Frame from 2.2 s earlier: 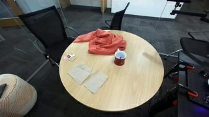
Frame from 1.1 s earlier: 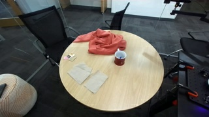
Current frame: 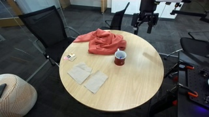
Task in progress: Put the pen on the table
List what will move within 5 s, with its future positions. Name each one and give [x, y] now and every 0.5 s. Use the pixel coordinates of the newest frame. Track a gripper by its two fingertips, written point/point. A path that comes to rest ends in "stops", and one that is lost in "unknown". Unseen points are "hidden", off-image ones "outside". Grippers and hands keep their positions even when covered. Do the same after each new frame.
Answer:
gripper: [147, 33]/[136, 35] [147, 35]/[136, 36] [142, 42]/[131, 44] [134, 44]/[123, 46] [129, 47]/[122, 48] [127, 50]/[120, 51] [125, 53]/[121, 54] [124, 54]/[120, 54] [122, 54]/[119, 55] [122, 57]/[118, 57] [120, 57]/[119, 58]

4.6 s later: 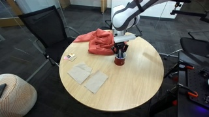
white pen with blue cap: [120, 59] [119, 59] [120, 53] [121, 48] [127, 42] [132, 37] [137, 32] [134, 36] [132, 40] [130, 42] [129, 44]
gripper: [122, 57]/[118, 58] [120, 57]/[118, 57] [120, 55]/[118, 55] [122, 47]/[121, 47] [129, 37]/[127, 37] [137, 30]/[135, 30] [137, 32]/[136, 32] [134, 36]/[133, 36] [133, 39]/[132, 39] [133, 38]/[129, 39] [135, 32]/[127, 34]

